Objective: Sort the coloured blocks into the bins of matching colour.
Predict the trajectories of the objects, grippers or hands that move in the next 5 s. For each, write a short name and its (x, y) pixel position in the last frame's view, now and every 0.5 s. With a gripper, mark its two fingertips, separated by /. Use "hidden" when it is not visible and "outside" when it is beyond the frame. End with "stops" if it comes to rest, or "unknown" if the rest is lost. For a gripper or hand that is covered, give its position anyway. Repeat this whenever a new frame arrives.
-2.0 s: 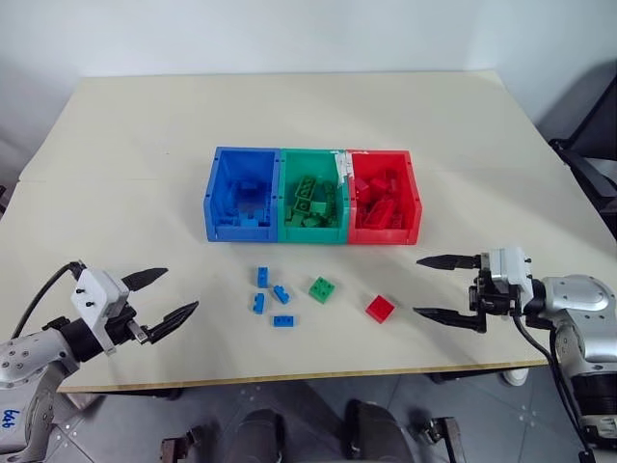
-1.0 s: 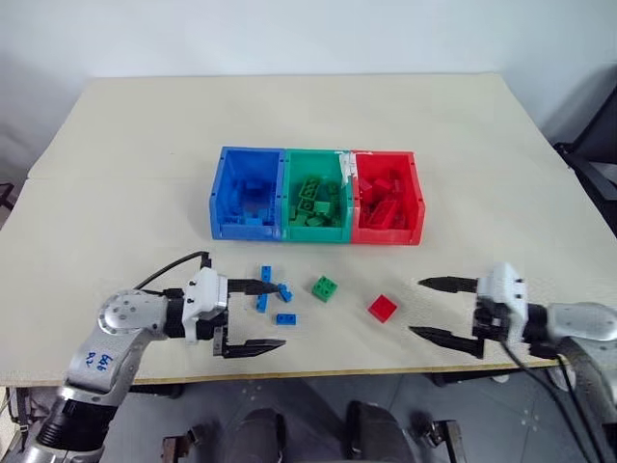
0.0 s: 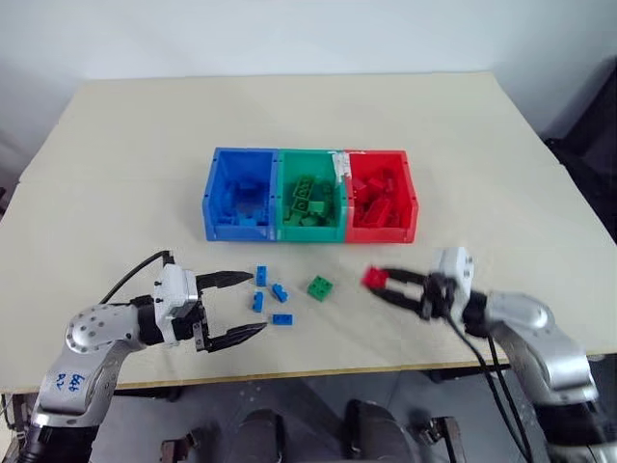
red square block: (374, 278) (375, 180) (379, 181) (366, 180) (370, 180) (363, 179) hidden (361, 179) (369, 180) (379, 181) (377, 181)
green square block: (319, 288) (323, 289) (326, 289) (318, 288) (321, 288) (309, 240) (315, 190) (313, 192) (322, 192) (330, 192) (328, 192)
small blue block: (281, 319) (284, 321) (287, 320) (280, 320) (282, 321) (279, 321) (278, 323) (277, 323) (281, 321) (287, 320) (276, 276)
left gripper: (255, 276)/(268, 323) (191, 276)/(220, 312) (238, 259)/(258, 303) (255, 264)/(271, 309) (216, 273)/(238, 316) (211, 270)/(237, 310) (181, 270)/(214, 305) (172, 273)/(198, 309) (274, 290)/(278, 343) (296, 305)/(294, 351) (279, 267)/(282, 293)
right gripper: (380, 270)/(367, 287) (391, 165)/(370, 180) (431, 237)/(413, 275) (387, 272)/(377, 312) (327, 271)/(317, 301) (320, 237)/(308, 253) (326, 159)/(301, 182) (364, 245)/(356, 291) (393, 273)/(388, 320) (394, 281)/(385, 328) (403, 269)/(389, 316)

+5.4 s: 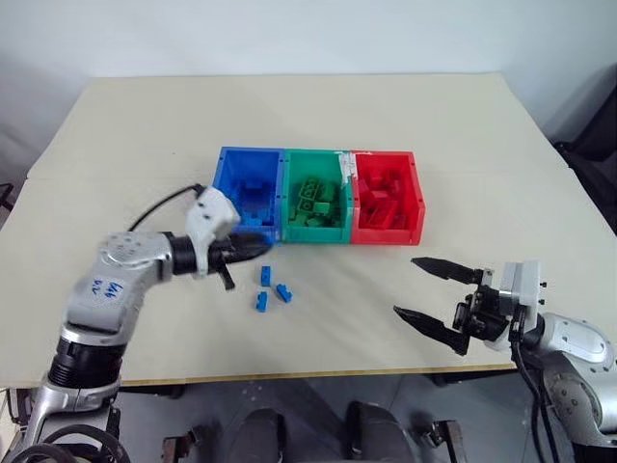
small blue block: (266, 240) (260, 217) (260, 207) (259, 201) stops
small blue block: (283, 292) (287, 292) (287, 292) (287, 292) (287, 292) (289, 290) (293, 267) (261, 187) (252, 183) (249, 198) (248, 204)
left gripper: (265, 237)/(272, 247) (224, 232)/(238, 249) (180, 244)/(203, 272) (198, 244)/(217, 286) (264, 260)/(263, 296) (304, 280)/(295, 301) (300, 264)/(299, 274) (260, 181)/(269, 190) (231, 202)/(243, 225) (206, 249)/(218, 290) (230, 272)/(240, 318)
right gripper: (410, 259)/(393, 307) (407, 256)/(392, 303) (399, 258)/(390, 307) (400, 263)/(392, 313) (416, 274)/(403, 322) (426, 274)/(409, 323) (423, 259)/(408, 309) (423, 233)/(401, 280) (412, 239)/(397, 287) (398, 254)/(393, 304) (399, 266)/(395, 316)

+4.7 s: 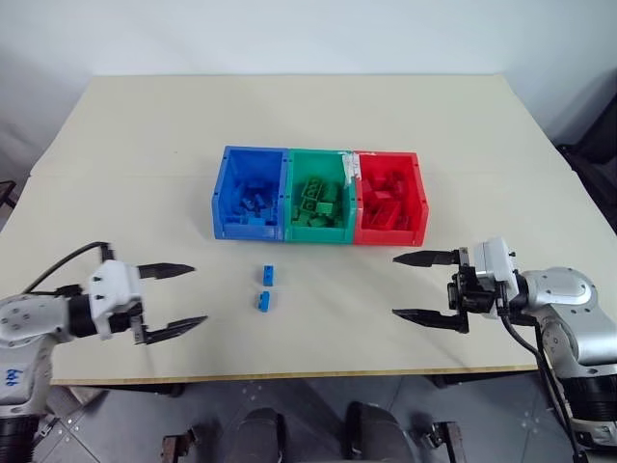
small blue block: (264, 301) (264, 301) (264, 301) (264, 301) (262, 287) (253, 224) (250, 190) (255, 186) stops
small blue block: (269, 275) (269, 275) (272, 275) (274, 273) (276, 271) (277, 271) (273, 272) (275, 271) (277, 271) (277, 267) (275, 243)
left gripper: (196, 268)/(208, 316) (254, 275)/(260, 320) (271, 280)/(275, 324) (274, 286)/(276, 322) (270, 276)/(275, 300) (252, 213)/(269, 233) (240, 187)/(260, 209) (155, 260)/(181, 292) (264, 242)/(293, 273) (278, 247)/(299, 266) (274, 236)/(288, 243)
right gripper: (392, 259)/(391, 311) (404, 270)/(398, 320) (407, 280)/(402, 331) (406, 282)/(401, 333) (405, 279)/(398, 331) (403, 257)/(389, 307) (408, 240)/(388, 288) (388, 265)/(384, 319) (400, 268)/(393, 319) (409, 269)/(400, 320) (416, 260)/(401, 309)

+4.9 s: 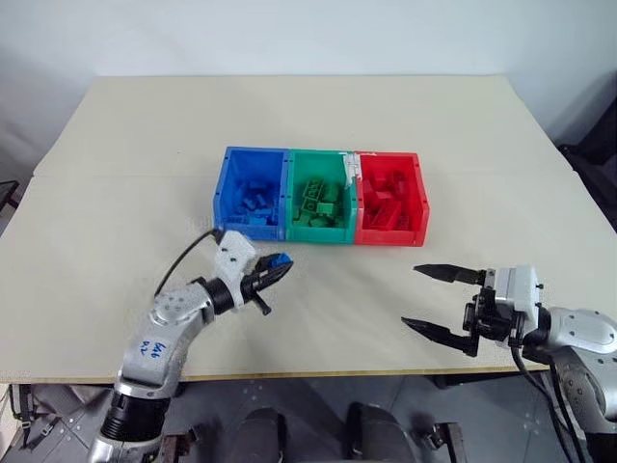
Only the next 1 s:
small blue block: (281, 261) (251, 171) (231, 192)
left gripper: (281, 254)/(294, 261) (246, 166)/(262, 172) (207, 195)/(244, 208)
right gripper: (413, 267)/(401, 317) (428, 231)/(400, 275) (418, 237)/(394, 281)

